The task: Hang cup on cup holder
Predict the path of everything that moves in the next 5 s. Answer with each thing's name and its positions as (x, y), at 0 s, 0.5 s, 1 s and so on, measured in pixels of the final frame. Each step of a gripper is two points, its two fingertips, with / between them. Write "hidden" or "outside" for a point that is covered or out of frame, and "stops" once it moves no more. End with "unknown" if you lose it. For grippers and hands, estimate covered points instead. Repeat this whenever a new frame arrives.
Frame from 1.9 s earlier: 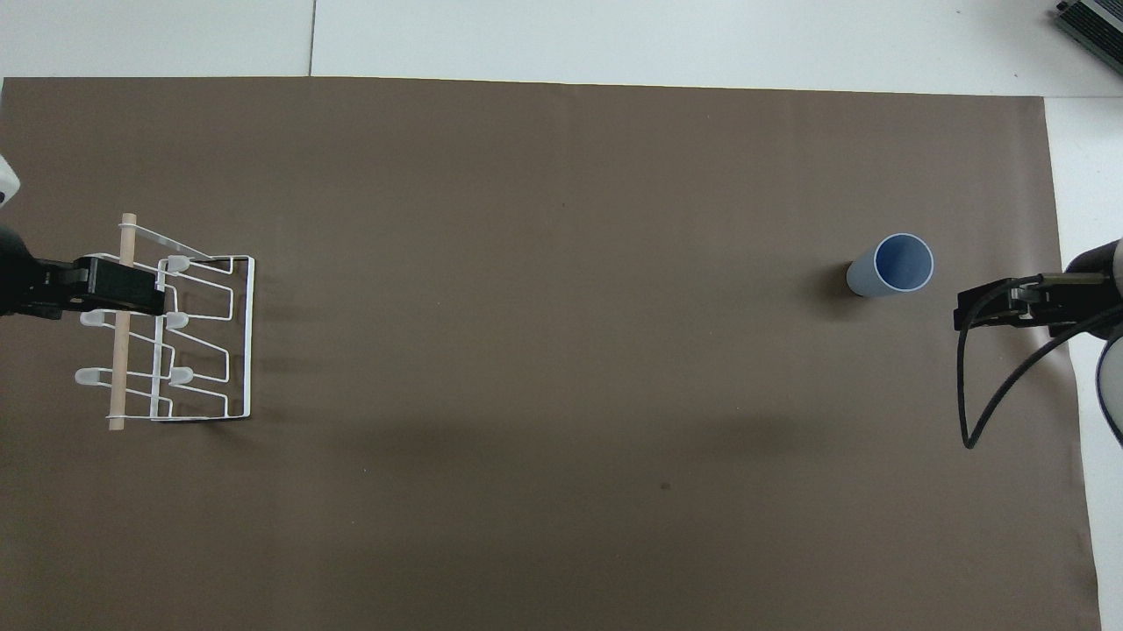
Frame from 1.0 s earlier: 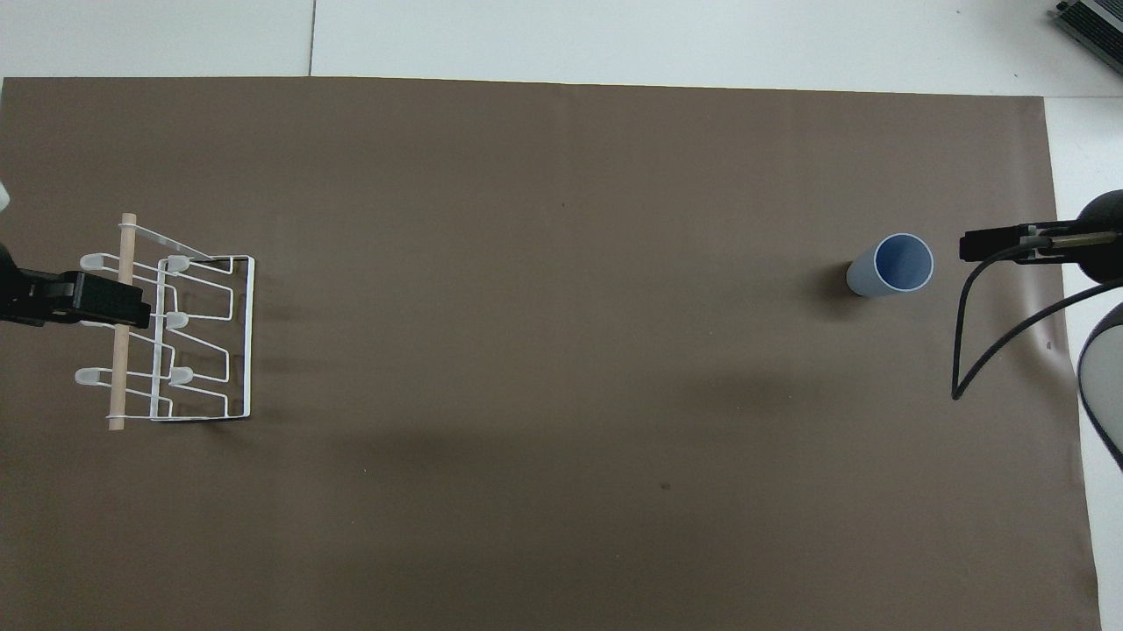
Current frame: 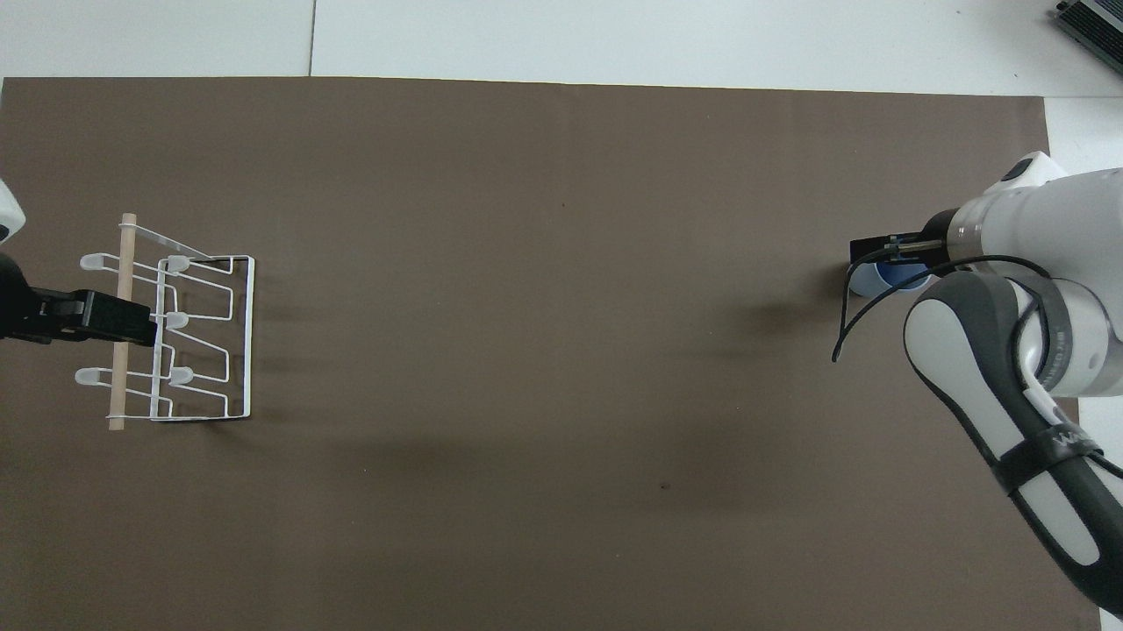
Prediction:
blue plastic cup: (891, 266) (891, 266) (891, 266) (889, 272) (887, 274) (884, 262) (890, 234) (865, 231) (749, 249) (597, 276) (472, 295)
robot's left gripper: (144, 333)/(45, 331) (142, 333)/(43, 331) (142, 333)/(43, 331) (144, 333)/(45, 331) (146, 338)/(48, 337) (152, 341)/(53, 345) (154, 362)/(58, 371) (199, 343)/(127, 412) (246, 280)/(225, 383) (270, 271)/(268, 377) (355, 278)/(357, 379)
robot's right gripper: (921, 251)/(854, 254) (905, 271)/(841, 274) (897, 276)/(843, 279) (869, 278)/(863, 279) (869, 277)/(865, 277) (864, 264)/(860, 265) (878, 234)/(874, 235) (852, 237)/(848, 237) (738, 248)/(734, 249) (592, 277)/(588, 277) (462, 295)/(458, 295)

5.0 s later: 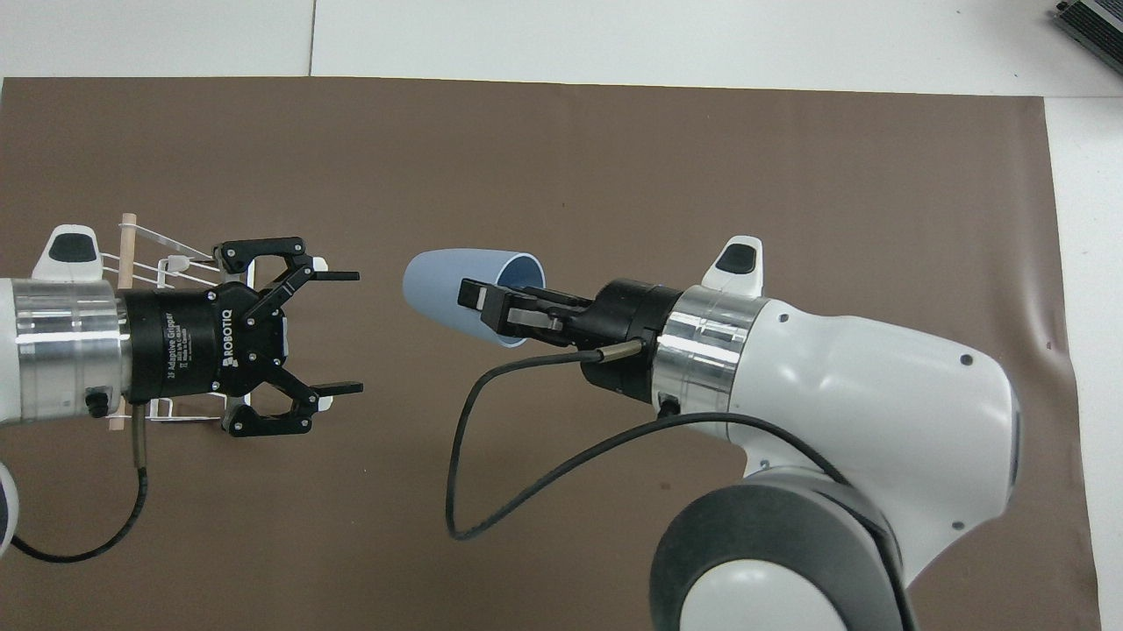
blue plastic cup: (474, 294) (433, 311) (429, 314) (430, 312) (431, 313) (436, 312) (439, 310) (431, 306) (397, 316) (334, 321) (237, 310)
robot's left gripper: (352, 278)/(355, 379) (365, 269)/(370, 370) (373, 268)/(372, 366) (369, 235)/(380, 335) (384, 240)/(391, 337) (401, 251)/(405, 337) (414, 260)/(416, 331) (412, 259)/(414, 330) (381, 266)/(377, 334) (322, 264)/(298, 324) (220, 254)/(181, 309)
robot's right gripper: (467, 293)/(463, 292) (417, 315)/(412, 315) (419, 315)/(415, 314) (419, 315)/(415, 314) (420, 315)/(416, 314) (423, 313)/(418, 312) (427, 311)/(423, 310) (444, 322)/(398, 312) (466, 328)/(391, 313) (496, 321)/(413, 333) (599, 312)/(522, 352)

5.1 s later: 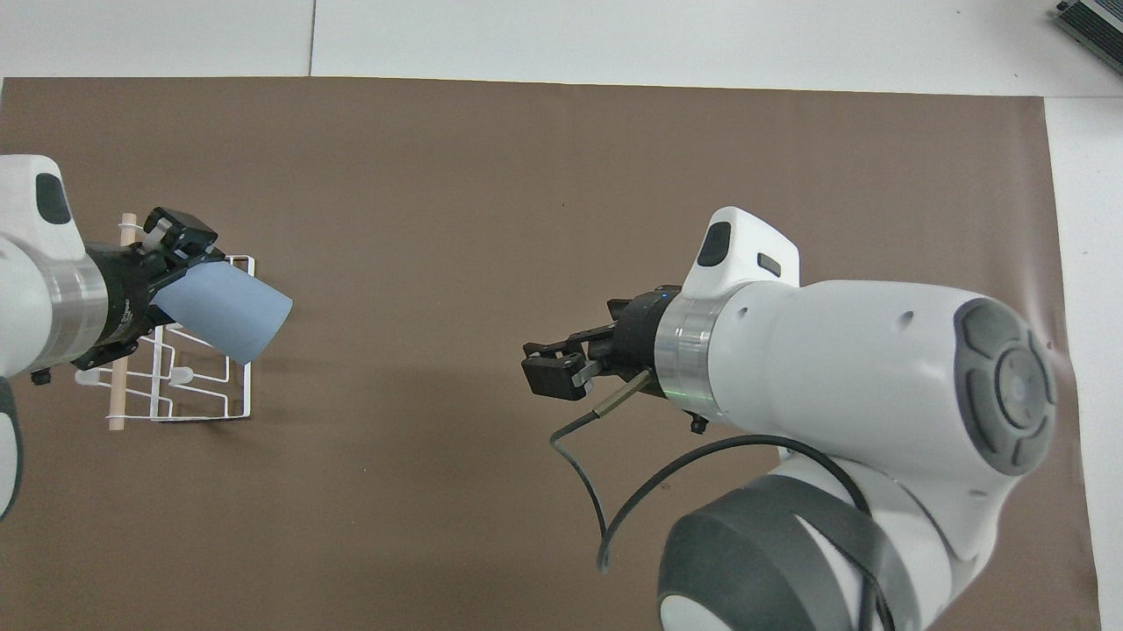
blue plastic cup: (225, 308) (132, 273) (125, 231) (140, 232) (158, 237) (167, 246) (189, 257) (211, 267) stops
robot's left gripper: (206, 252)/(165, 307) (104, 212)/(56, 266) (94, 172)/(43, 219) (112, 182)/(64, 227) (132, 186)/(86, 230) (139, 196)/(93, 238) (160, 204)/(108, 251) (163, 193)/(96, 243) (189, 172)/(130, 229) (186, 188)/(113, 243) (203, 248)/(115, 286)
robot's right gripper: (612, 311)/(535, 352) (723, 299)/(644, 334) (831, 309)/(743, 320) (903, 329)/(816, 330) (902, 366)/(817, 365) (930, 367)/(842, 368) (933, 369)/(844, 369) (946, 368)/(857, 367) (958, 367)/(869, 363) (976, 355)/(884, 350) (996, 341)/(907, 329)

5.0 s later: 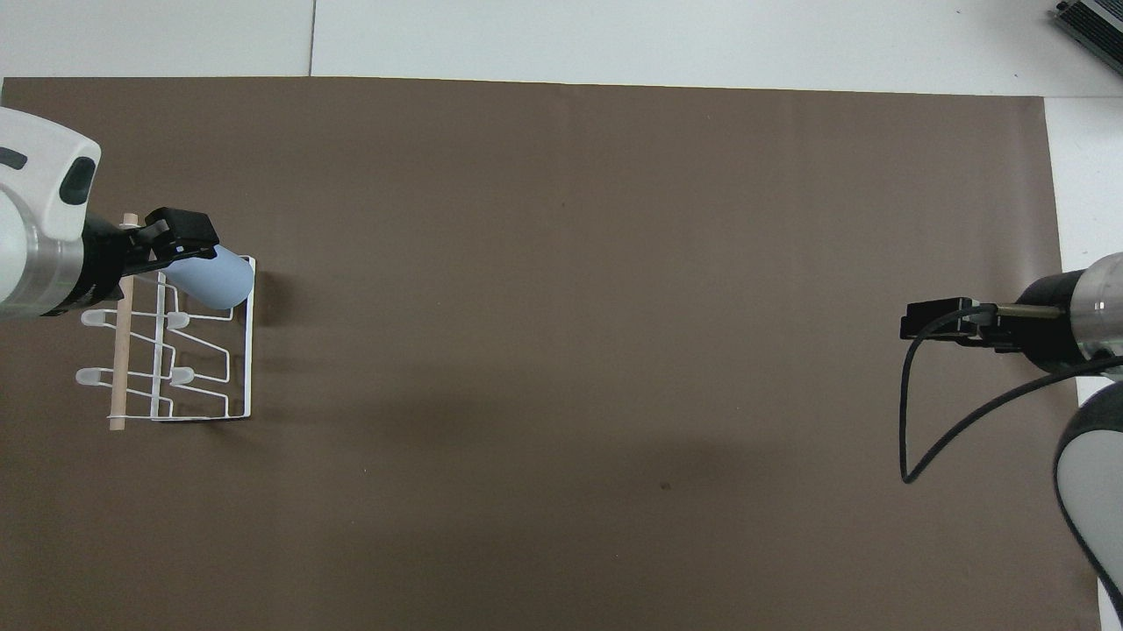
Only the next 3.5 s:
robot's left gripper: (203, 246)/(116, 285) (188, 299)/(87, 307) (148, 303)/(45, 306) (140, 310)/(37, 312) (122, 321)/(19, 323) (124, 326)/(21, 327) stops
robot's right gripper: (995, 342)/(906, 329) (1009, 337)/(919, 323) (1025, 331)/(934, 316) (1029, 331)/(938, 315) (1030, 328)/(938, 318) (1030, 325)/(939, 323) (1032, 343)/(939, 349) (1035, 354)/(942, 361)

